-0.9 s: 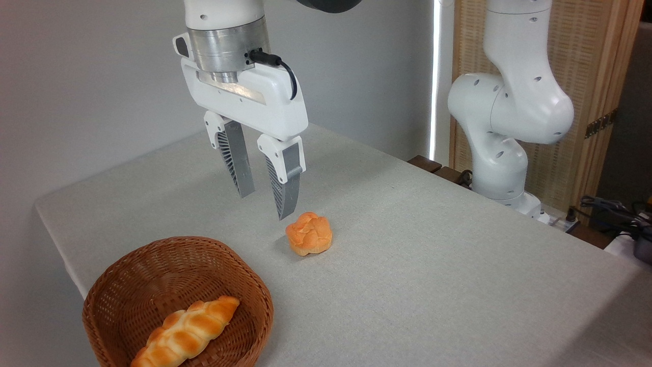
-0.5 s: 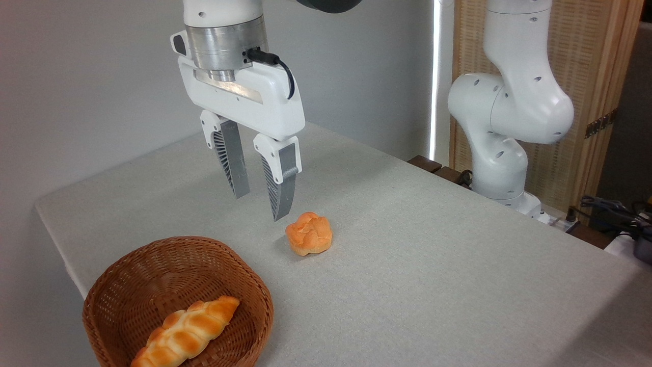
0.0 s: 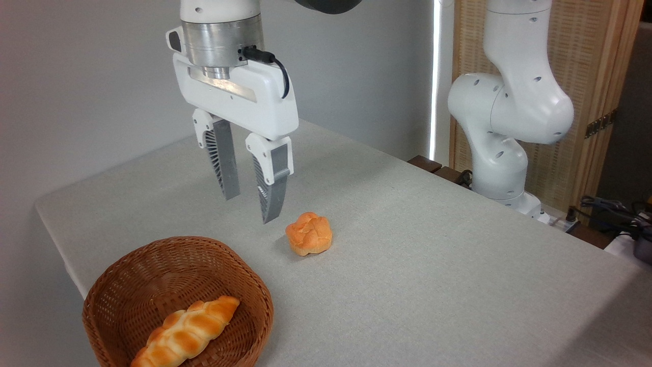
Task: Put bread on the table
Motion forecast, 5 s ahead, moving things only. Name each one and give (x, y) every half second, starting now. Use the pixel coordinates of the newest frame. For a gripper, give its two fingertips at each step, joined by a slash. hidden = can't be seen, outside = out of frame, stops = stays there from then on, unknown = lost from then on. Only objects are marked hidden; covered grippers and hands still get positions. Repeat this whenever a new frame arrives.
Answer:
long golden croissant: (184, 333) (184, 333) (184, 333) (184, 333) (183, 333) (181, 333) (175, 328) (167, 320) (158, 311) (221, 242) (309, 250)
robot gripper: (231, 197)/(270, 221) (176, 227)/(211, 259) (165, 280)/(195, 312) (184, 306)/(212, 337) (185, 311)/(208, 340) (185, 316)/(204, 343) (181, 313)/(197, 336) (173, 304)/(187, 322) (165, 295)/(177, 309) (225, 228)/(238, 240) (312, 240)/(323, 252)

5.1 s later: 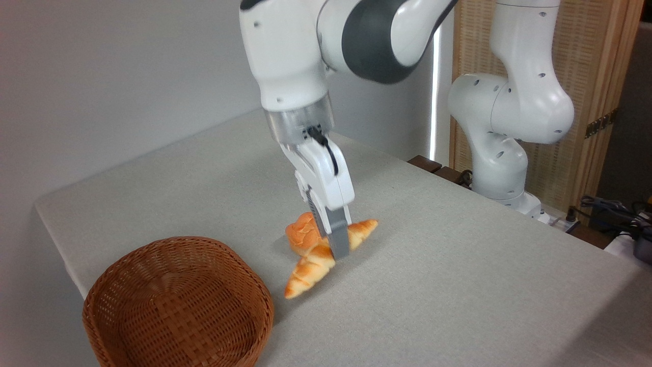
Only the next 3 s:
long golden croissant: (328, 256) (334, 270) (348, 273) (348, 281) (347, 288) stops
robot gripper: (330, 247)/(341, 258) (336, 260)/(347, 272) (330, 255)/(350, 279) (302, 217)/(327, 242) (273, 178)/(304, 205) (241, 175)/(282, 198) (239, 176)/(278, 200)

